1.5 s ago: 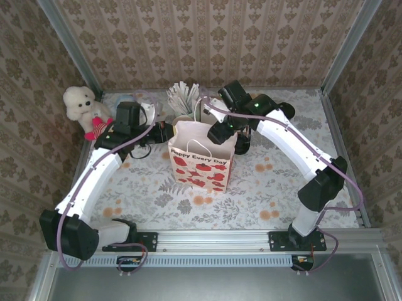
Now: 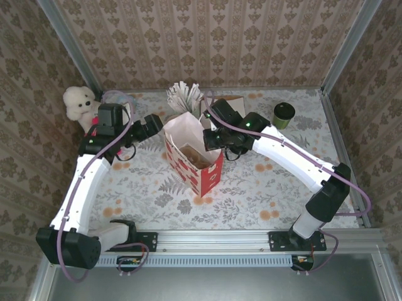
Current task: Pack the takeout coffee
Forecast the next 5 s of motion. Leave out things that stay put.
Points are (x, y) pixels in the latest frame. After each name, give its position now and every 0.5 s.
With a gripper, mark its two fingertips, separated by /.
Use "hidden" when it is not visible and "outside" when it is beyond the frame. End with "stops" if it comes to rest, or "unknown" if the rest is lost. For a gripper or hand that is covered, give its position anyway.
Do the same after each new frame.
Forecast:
red and white paper bag: (193, 154) (200, 152) (207, 150) (203, 151) stops
brown cardboard cup carrier: (195, 159) (201, 158) (207, 156) (201, 156) stops
robot's left gripper: (141, 133)/(159, 123) (142, 156)/(160, 144) (153, 161)/(173, 150) (152, 159)/(171, 148) (140, 152)/(158, 139) (126, 136)/(144, 122) (130, 127)/(148, 113) stops
robot's right gripper: (208, 141)/(208, 141) (214, 143)/(214, 143) (224, 141)/(225, 141) (216, 141)/(217, 141) (219, 131)/(242, 128) (280, 111)/(301, 121) (291, 104)/(304, 121) (280, 98)/(298, 109) (276, 107)/(298, 111) stops

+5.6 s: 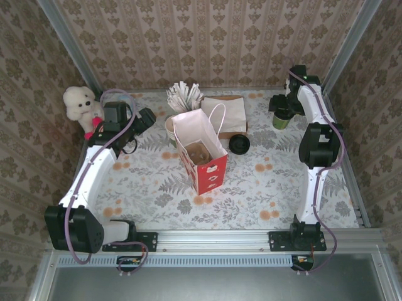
green coffee cup with black lid: (283, 116) (276, 133) (268, 152) (261, 158) (254, 162) (249, 166) stops
robot's right gripper: (274, 111)/(294, 114) (275, 116)/(293, 118) (260, 146)/(279, 146) (244, 162)/(263, 162) (239, 163)/(262, 162) (241, 160)/(265, 160) (240, 160)/(264, 162) stops

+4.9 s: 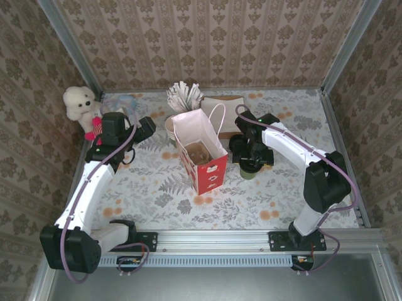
green coffee cup with black lid: (250, 166) (250, 166) (250, 166) (250, 166) (252, 164) (256, 147) (261, 126) (227, 109) hidden hidden hidden
robot's left gripper: (130, 134)/(149, 123) (130, 134)/(149, 123) (130, 134)/(149, 123) (130, 134)/(150, 123) (131, 134)/(150, 124) (139, 122)/(159, 114) (153, 120)/(176, 123) (150, 118)/(173, 119) (166, 121)/(178, 122) (170, 127)/(173, 127) (169, 129)/(169, 129)
robot's right gripper: (239, 163)/(263, 165) (239, 163)/(263, 165) (240, 163)/(262, 165) (239, 163)/(262, 166) (242, 162)/(263, 164) (248, 149)/(270, 149) (249, 126)/(273, 126) (228, 105)/(254, 100) (192, 121)/(214, 112) (184, 136)/(205, 128) (186, 145)/(207, 137)

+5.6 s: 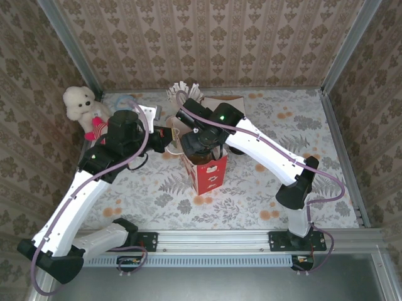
red and white paper bag: (201, 153) (202, 154) (200, 155) (203, 159) (206, 163) (208, 164) (209, 162) (210, 157) (210, 156) (209, 157) (208, 158)
brown cardboard cup carrier: (199, 156) (200, 157) hidden hidden hidden (208, 167) (208, 167) hidden hidden hidden hidden
robot's left gripper: (172, 131)/(172, 131) (169, 135)/(169, 135) (177, 132)/(177, 132) (170, 133)/(175, 136) (140, 115)/(158, 115) (176, 113)/(190, 122) (188, 123)/(191, 126) (189, 121)/(189, 121) (187, 119)/(187, 119) (188, 121)/(188, 121) (189, 121)/(189, 121)
robot's right gripper: (190, 148)/(211, 140) (194, 150)/(214, 143) (186, 155)/(207, 148) (192, 156)/(211, 149) (198, 163)/(216, 151) (200, 165)/(216, 152) (201, 165)/(218, 152) (202, 162)/(222, 152) (203, 165)/(223, 155) (201, 167)/(218, 156) (201, 170)/(217, 158)

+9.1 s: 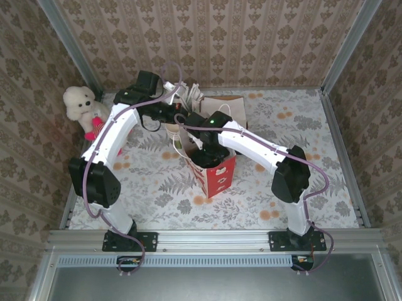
robot's right gripper: (200, 169)/(217, 160) (202, 171)/(218, 161) (202, 171)/(218, 161) (204, 171)/(220, 161) (206, 173)/(223, 163) (206, 173)/(222, 164) stops

